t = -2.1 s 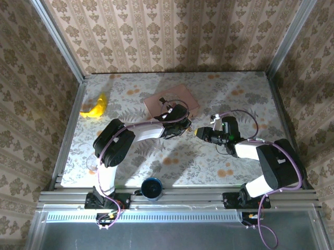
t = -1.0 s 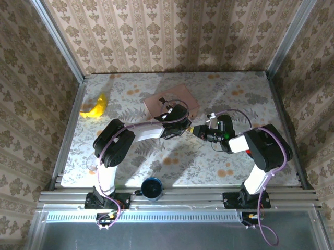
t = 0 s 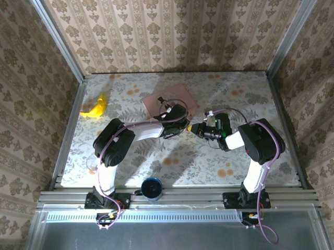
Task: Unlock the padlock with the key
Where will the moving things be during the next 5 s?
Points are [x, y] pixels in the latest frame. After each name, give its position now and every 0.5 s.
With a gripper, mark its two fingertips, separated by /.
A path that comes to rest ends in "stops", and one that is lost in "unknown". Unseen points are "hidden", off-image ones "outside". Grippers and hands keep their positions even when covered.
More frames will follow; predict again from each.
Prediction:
pink tin box: [170, 104] [171, 105] [172, 105] [175, 107] stops
brass padlock: [185, 125] [186, 126] [187, 127] [190, 129] stops
small key: [189, 129] [190, 130] [190, 131] [192, 135] [193, 136] [192, 135] stops
robot's left gripper: [184, 127]/[187, 124] [183, 126]/[186, 123] [186, 128]/[189, 125] [189, 131]/[192, 128] [189, 132]/[192, 129] [189, 132]/[192, 129] [186, 130]/[189, 127] [188, 130]/[191, 127] stops
robot's right gripper: [188, 128]/[189, 128] [188, 128]/[188, 128] [190, 128]/[194, 130] [195, 128]/[201, 130] [195, 132]/[199, 134] [192, 132]/[196, 133] [189, 130]/[192, 132] [188, 134]/[191, 135] [189, 135]/[193, 136] [190, 134]/[194, 135] [190, 131]/[193, 132]

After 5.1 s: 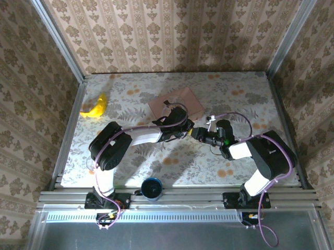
brass padlock: [189, 129] [188, 126] [187, 123] [186, 122] [186, 121] [186, 120] [187, 125] stops
small key: [192, 133] [191, 131] [191, 128] [191, 126] [191, 126] [191, 125] [192, 130] [192, 133] [190, 133] stops
robot's left gripper: [190, 129]/[193, 126] [190, 131]/[195, 123] [181, 131]/[190, 120] [182, 123]/[187, 117] [186, 121]/[190, 116] [187, 119]/[187, 118] [187, 122]/[187, 121] [185, 126]/[186, 125] stops
robot's right gripper: [190, 131]/[193, 132] [190, 129]/[191, 129] [190, 126]/[191, 126] [190, 126]/[191, 126] [190, 126]/[191, 126] [190, 125]/[191, 126] [192, 126]/[197, 128] [196, 133]/[201, 133] [191, 137]/[196, 135] [189, 138]/[194, 135] [190, 135]/[191, 135]

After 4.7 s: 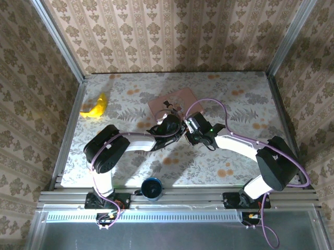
robot's left gripper: [186, 126]/[186, 126] [185, 126]/[185, 126] [185, 125]/[185, 125] [186, 126]/[188, 122] [177, 134]/[186, 121] [167, 133]/[177, 120] [161, 130]/[172, 118] [159, 132]/[170, 119] [156, 132]/[168, 120] [151, 116]/[167, 108] [148, 121]/[166, 117]
robot's right gripper: [189, 136]/[193, 134] [191, 135]/[191, 134] [189, 133]/[189, 133] [189, 129]/[189, 129] [189, 127]/[189, 127] [188, 125]/[189, 125] [191, 131]/[191, 132] [191, 133]/[191, 134] [194, 131]/[198, 136] [193, 130]/[200, 133] [191, 125]/[197, 127]

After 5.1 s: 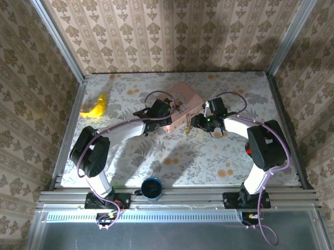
brass padlock: [187, 126] [187, 126] [187, 126] [187, 126] [187, 126] [187, 126] [187, 126] [185, 125] [182, 123] [180, 122] [183, 122]
robot's right gripper: [191, 124]/[197, 126] [192, 121]/[196, 124] [193, 118]/[197, 121] [194, 118]/[198, 120] [194, 116]/[197, 118] [192, 116]/[196, 119] [188, 120]/[192, 122] [187, 122]/[190, 124] [184, 124]/[190, 126] [180, 126]/[193, 127] [180, 127]/[191, 125]

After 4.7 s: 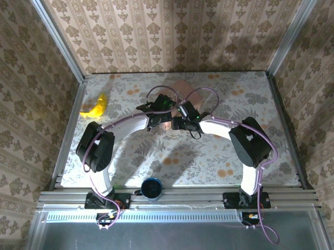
brass padlock: [179, 121] [185, 122] [190, 121] stops
small key: hidden hidden hidden [195, 128] [195, 128] [195, 128] [195, 128] [195, 129] [188, 130] stops
robot's right gripper: [175, 124]/[189, 123] [184, 127]/[194, 125] [189, 127]/[200, 125] [195, 116]/[201, 117] [190, 116]/[194, 116] [189, 115]/[193, 115] [189, 116]/[193, 116] [189, 118]/[194, 118] stops

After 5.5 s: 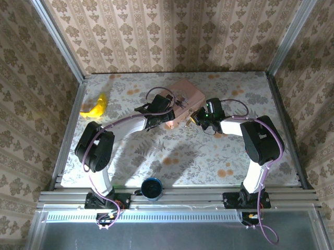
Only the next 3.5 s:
pink tin box: [178, 103] [178, 103] [176, 103] [168, 101] [169, 101] stops
brass padlock: [189, 120] [194, 116] [199, 117] [206, 131] [207, 135] [205, 136] [201, 137] [198, 137]
small key: [185, 127] [188, 121] [194, 122] [203, 138] [204, 142] [202, 144] [200, 145] [198, 144]
robot's left gripper: [152, 119]/[169, 114] [153, 119]/[169, 114] [153, 118]/[165, 113] [134, 115]/[149, 108] [140, 99]/[152, 92] [145, 96]/[157, 89] [110, 111]/[127, 105] [94, 131]/[113, 125]
robot's right gripper: [192, 117]/[192, 117] [197, 113]/[197, 113] [201, 113]/[202, 114] [208, 127]/[208, 127] [209, 132]/[209, 132] [204, 133]/[205, 133] [209, 124]/[225, 127] [225, 129]/[244, 132]

